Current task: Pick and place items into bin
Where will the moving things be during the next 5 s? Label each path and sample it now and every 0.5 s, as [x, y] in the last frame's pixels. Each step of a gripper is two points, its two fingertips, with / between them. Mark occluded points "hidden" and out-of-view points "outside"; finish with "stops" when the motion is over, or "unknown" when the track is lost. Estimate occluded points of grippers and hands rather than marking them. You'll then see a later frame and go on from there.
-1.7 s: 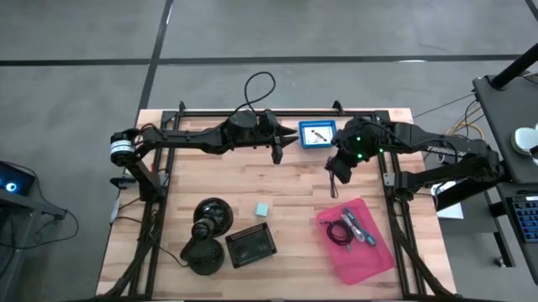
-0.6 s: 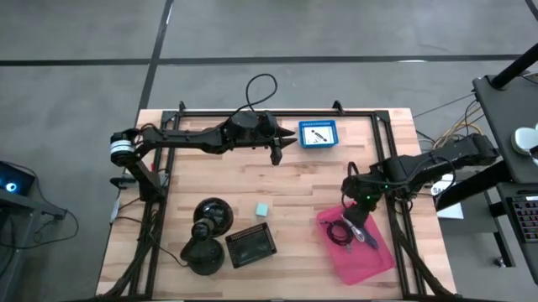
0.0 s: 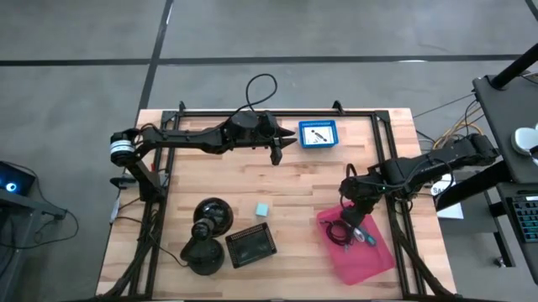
robot's left gripper: [295, 133]/[296, 138] [294, 133]/[296, 138] [295, 140]/[296, 145] [288, 153]/[289, 158] [287, 162]/[288, 165] [287, 166]/[291, 169] [290, 179]/[296, 178] [270, 183]/[280, 184] [263, 197]/[274, 199] [259, 203]/[270, 206] [258, 203]/[268, 207]
robot's right gripper: [351, 223]/[352, 221] [349, 226]/[355, 221] [313, 210]/[314, 203] [305, 169]/[310, 161] [308, 163]/[314, 154] [330, 152]/[336, 143] [332, 154]/[338, 145] [331, 157]/[337, 147] stops

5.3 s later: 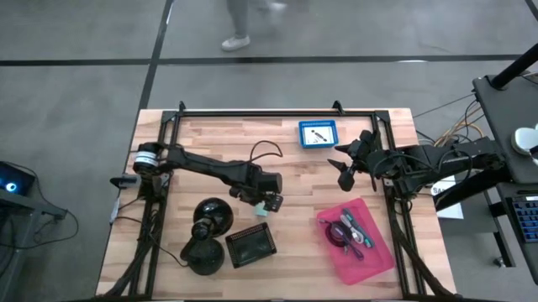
light blue sticky note pad: [261, 210] [261, 210] [261, 210] [259, 209] [259, 211] [258, 213] [260, 221] [258, 232] stops
robot's left gripper: [257, 204]/[269, 208] [256, 204]/[270, 210] [254, 208]/[268, 214] [255, 210]/[264, 213] [256, 210]/[264, 214] [260, 210]/[267, 215] [261, 216]/[268, 221] [261, 226]/[267, 233] [258, 231]/[263, 237] stops

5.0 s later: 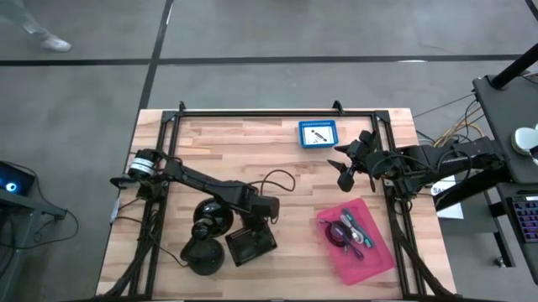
robot's left gripper: [257, 233]/[263, 242] [264, 234]/[270, 243] [278, 228]/[284, 237] [275, 211]/[285, 214] [245, 205]/[257, 208] [232, 205]/[245, 207] [217, 210]/[229, 213] [208, 211]/[220, 215] [206, 213]/[218, 217] [206, 215]/[218, 219] [206, 218]/[218, 222]

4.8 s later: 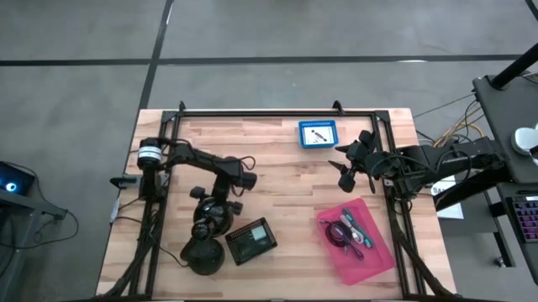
pink sticky note pad: hidden hidden hidden hidden hidden hidden hidden [253, 206] [271, 200] [283, 204] [280, 215]
robot's left gripper: [205, 217]/[217, 222] [208, 218]/[220, 222] [205, 219]/[217, 223] [207, 220]/[215, 223] [208, 221]/[216, 224] [212, 220]/[220, 223] [220, 217]/[228, 220] [245, 210]/[252, 212] [267, 200]/[274, 202] [284, 199]/[291, 200] [283, 215]/[289, 217]

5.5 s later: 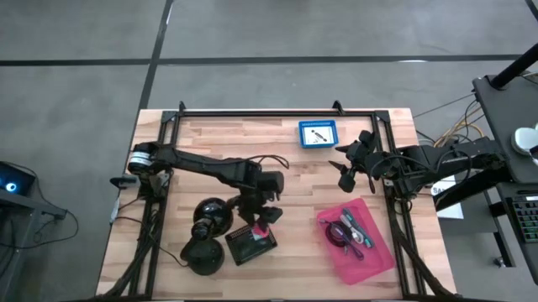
pink sticky note pad: [261, 230] [250, 231] [246, 241] [242, 252] stops
robot's left gripper: [256, 229]/[264, 232] [246, 230]/[254, 233] [244, 230]/[255, 234] [273, 220]/[282, 224] [327, 154]/[328, 165] [282, 130]/[283, 135] [227, 144]/[227, 145] [209, 159]/[209, 160] [207, 162]/[207, 163] stops
robot's right gripper: [329, 161]/[335, 150] [330, 161]/[335, 150] [330, 161]/[335, 150] [330, 161]/[335, 150] [330, 161]/[335, 150] [327, 166]/[331, 155] [328, 156]/[332, 144] [313, 158]/[316, 145] [301, 181]/[300, 176] [329, 164]/[329, 164] [339, 172]/[339, 172]

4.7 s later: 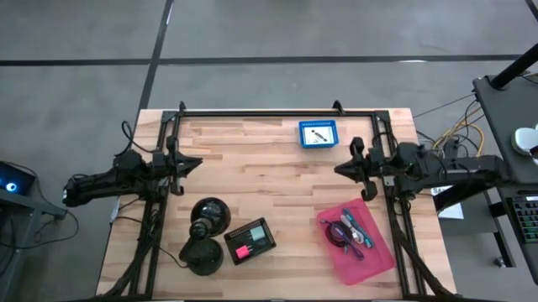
robot's left gripper: [206, 162]/[206, 162] [206, 163]/[206, 163] [214, 177]/[214, 177] stops
robot's right gripper: [333, 169]/[333, 169] [346, 170]/[346, 170] [341, 172]/[341, 172] [342, 177]/[342, 177] stops

